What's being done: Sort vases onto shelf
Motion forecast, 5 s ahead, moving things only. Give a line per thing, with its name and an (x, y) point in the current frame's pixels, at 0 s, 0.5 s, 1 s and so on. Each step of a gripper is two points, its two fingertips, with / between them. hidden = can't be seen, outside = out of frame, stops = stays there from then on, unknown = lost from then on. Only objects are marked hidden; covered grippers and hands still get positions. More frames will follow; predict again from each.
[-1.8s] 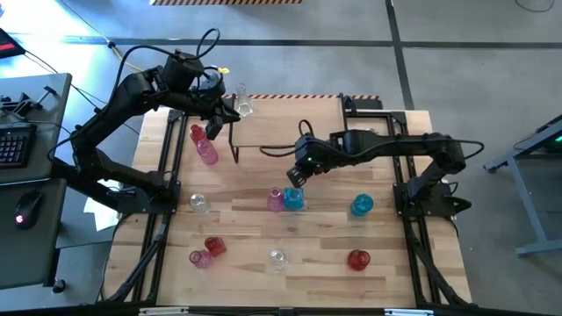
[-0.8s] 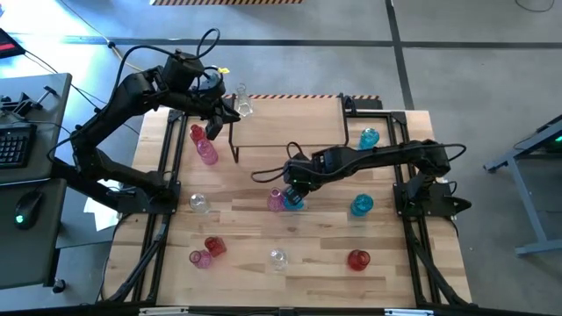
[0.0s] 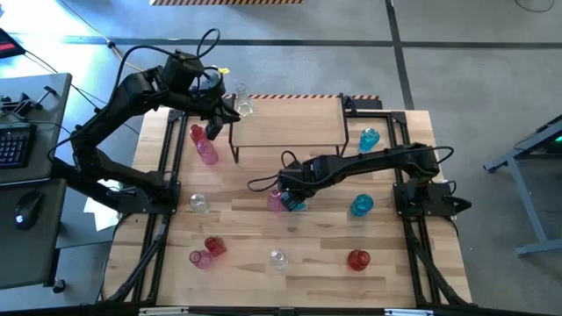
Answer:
blue square glass vase: (295, 199) (296, 199) (294, 191) (295, 175) (307, 150) (317, 130) (327, 110) (335, 95) (335, 102) stops
robot's right gripper: (296, 194)/(301, 191) (298, 194)/(298, 194) (296, 187)/(296, 187) (295, 172)/(295, 171) (307, 140)/(307, 140) (321, 110)/(321, 110) (337, 89)/(337, 89) (338, 89)/(338, 89) (338, 95)/(338, 95) stops

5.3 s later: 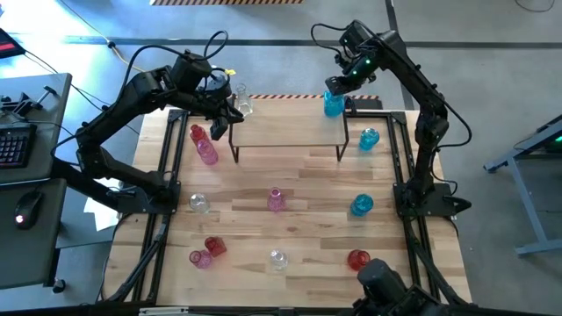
robot's left gripper: (243, 117)/(243, 120) (243, 117)/(243, 120) (243, 117)/(243, 120) (243, 117)/(243, 120) (243, 117)/(243, 120) (243, 117)/(243, 120) (236, 124)/(237, 127) (224, 139)/(225, 142) (214, 150)/(215, 153) (207, 151)/(209, 153) (202, 142)/(204, 144)
robot's right gripper: (336, 95)/(338, 94) (338, 93)/(340, 92) (337, 91)/(342, 90) (337, 91)/(342, 89) (338, 86)/(344, 84) (341, 85)/(346, 83) (336, 90)/(340, 88) (320, 112)/(324, 109) (312, 129)/(316, 126) (309, 139)/(313, 135) (308, 141)/(313, 137)

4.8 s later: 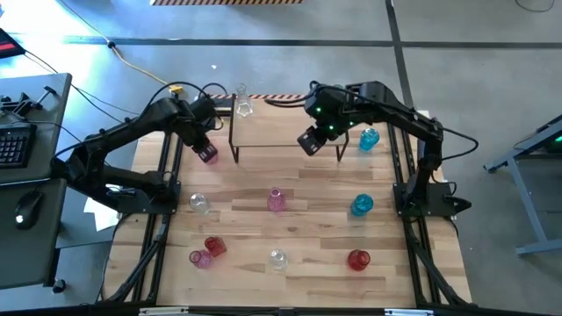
robot's right gripper: (308, 141)/(313, 137) (308, 141)/(313, 137) (308, 141)/(313, 137) (308, 141)/(313, 137) (308, 141)/(313, 137) (307, 141)/(312, 137) (307, 141)/(312, 137) (307, 141)/(312, 137) (307, 141)/(312, 137) (305, 144)/(313, 134) (294, 138)/(302, 123)

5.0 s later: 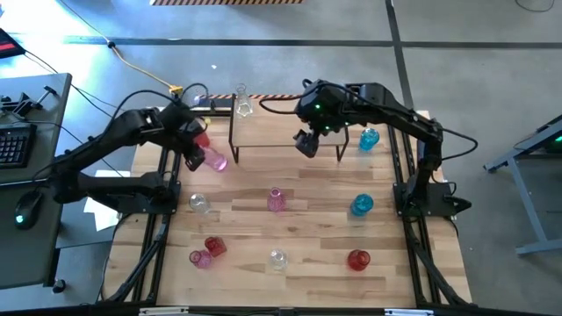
large pink glass vase: (212, 159) (227, 138) (242, 129) (255, 125) (262, 124) (269, 124) (272, 125) (274, 127) (277, 128) (285, 120) (301, 106)
robot's left gripper: (203, 152)/(203, 153) (212, 132)/(212, 132) (227, 123)/(227, 123) (239, 120)/(240, 121) (251, 118)/(251, 119) (257, 118)/(257, 119) (258, 120)/(258, 120) (259, 120)/(260, 122) (259, 119)/(260, 123) (254, 109)/(256, 114) (250, 103)/(253, 109)
robot's right gripper: (294, 138)/(302, 123) (281, 136)/(284, 118) (270, 132)/(273, 113) (266, 129)/(269, 111) (269, 134)/(271, 112) (266, 134)/(269, 112) (267, 134)/(270, 117) (268, 137)/(272, 121) (271, 138)/(275, 123) (279, 131)/(284, 115) (296, 108)/(305, 93)

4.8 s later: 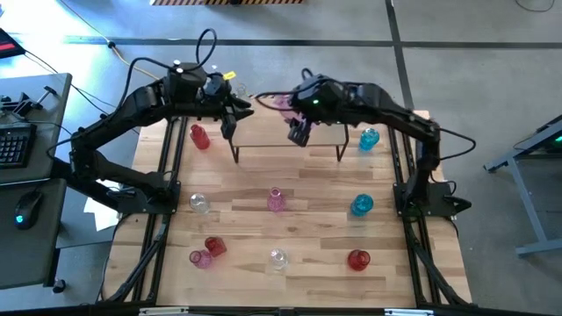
large pink glass vase: (292, 109) (314, 102) (319, 104) (316, 110) (313, 116) (316, 119) (313, 118) (311, 113) (309, 106) (308, 101) (309, 98)
robot's right gripper: (287, 118)/(294, 103) (311, 104)/(320, 88) (316, 114)/(324, 99) (309, 123)/(317, 110) (303, 125)/(311, 114) (306, 122)/(318, 114) (300, 121)/(313, 114) (300, 111)/(313, 107) (299, 102)/(312, 98) (300, 98)/(313, 95) (297, 97)/(311, 93)

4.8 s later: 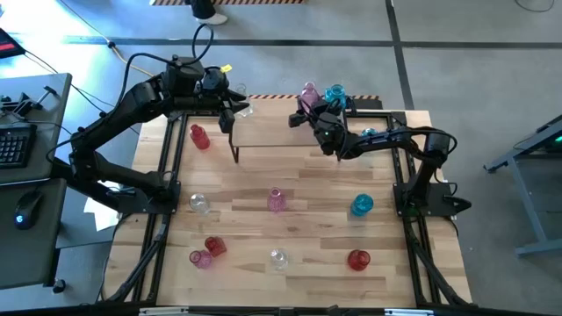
robot's right gripper: (299, 97)/(313, 94) (297, 96)/(310, 92) (297, 95)/(310, 91) (297, 95)/(310, 90) (296, 96)/(311, 91) (296, 94)/(310, 90) (295, 95)/(309, 90) (294, 96)/(309, 91) (295, 92)/(311, 87) (292, 83)/(309, 76) (289, 77)/(307, 68)

